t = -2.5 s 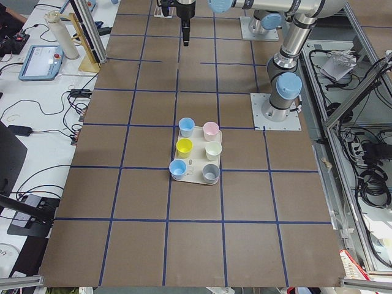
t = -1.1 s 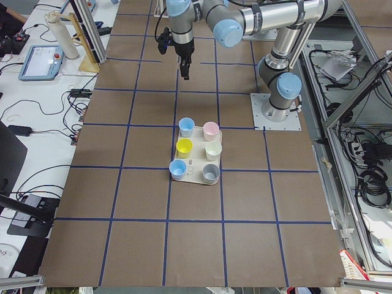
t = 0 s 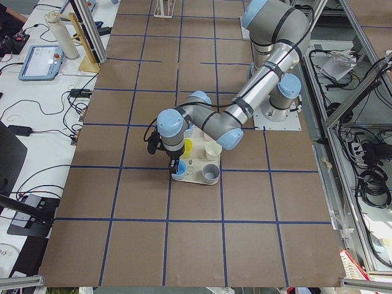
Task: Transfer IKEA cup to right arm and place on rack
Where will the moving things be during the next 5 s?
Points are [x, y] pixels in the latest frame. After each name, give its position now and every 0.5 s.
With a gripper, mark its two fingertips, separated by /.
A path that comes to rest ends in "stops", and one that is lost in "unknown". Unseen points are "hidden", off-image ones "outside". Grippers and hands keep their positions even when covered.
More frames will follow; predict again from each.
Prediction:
light blue cup: [178, 169] [178, 169] [178, 169] [178, 169] [178, 169] [179, 168] [180, 157] [182, 134] [184, 111] [186, 79] [187, 46]
robot's left gripper: [176, 170]/[180, 152] [180, 186]/[182, 167] [176, 189]/[179, 170] [175, 187]/[178, 170] [176, 182]/[178, 174] [178, 177]/[179, 175] [179, 174]/[179, 174] [176, 166]/[176, 165] [181, 121]/[181, 121] [186, 75]/[186, 74] [189, 42]/[189, 41]

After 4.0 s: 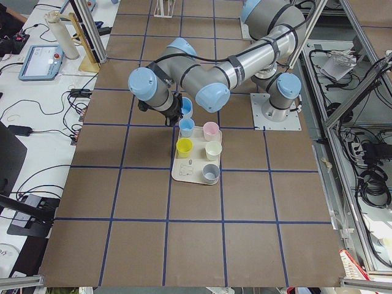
light blue cup: [184, 108] [186, 76] [187, 43] [189, 11] hidden hidden hidden hidden hidden hidden hidden
robot's left gripper: [182, 117]/[182, 116] [187, 71]/[187, 71] [189, 39]/[189, 39] [189, 17]/[189, 16] [187, 3]/[187, 3] outside outside stops

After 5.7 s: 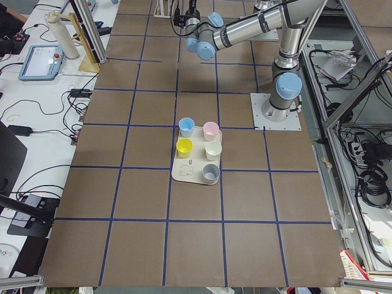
robot's left gripper: [191, 0]/outside [189, 10]/outside [188, 31]/[188, 14] [185, 58]/[188, 41] [178, 63]/[179, 49] [180, 52]/[179, 39] [181, 47]/[184, 35] stops

